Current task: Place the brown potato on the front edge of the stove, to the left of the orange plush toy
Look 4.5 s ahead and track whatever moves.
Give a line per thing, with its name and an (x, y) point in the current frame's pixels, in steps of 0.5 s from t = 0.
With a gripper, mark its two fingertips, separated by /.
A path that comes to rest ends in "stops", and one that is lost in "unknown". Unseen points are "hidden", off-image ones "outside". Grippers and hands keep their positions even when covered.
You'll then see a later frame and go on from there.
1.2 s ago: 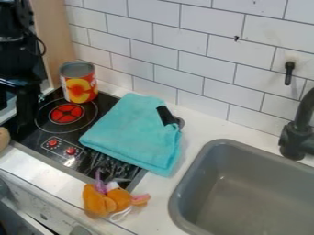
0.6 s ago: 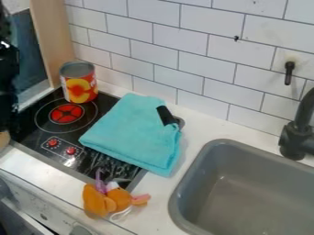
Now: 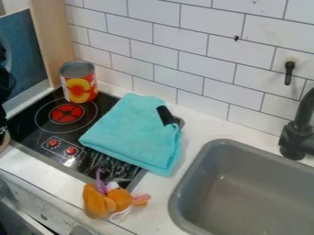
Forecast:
brown potato: (1, 139) hidden (1, 136) (3, 139) (17, 167) (37, 157) (54, 156) (66, 167) (68, 173) (63, 176)
black robot gripper: (0, 135)/(0, 146) (0, 136)/(0, 148) (0, 137)/(0, 148) (0, 142)/(1, 153) (0, 169)/(16, 181) (18, 159)/(37, 171) (35, 158)/(55, 170) (47, 169)/(67, 181) (43, 165)/(67, 174) (25, 142)/(56, 143)

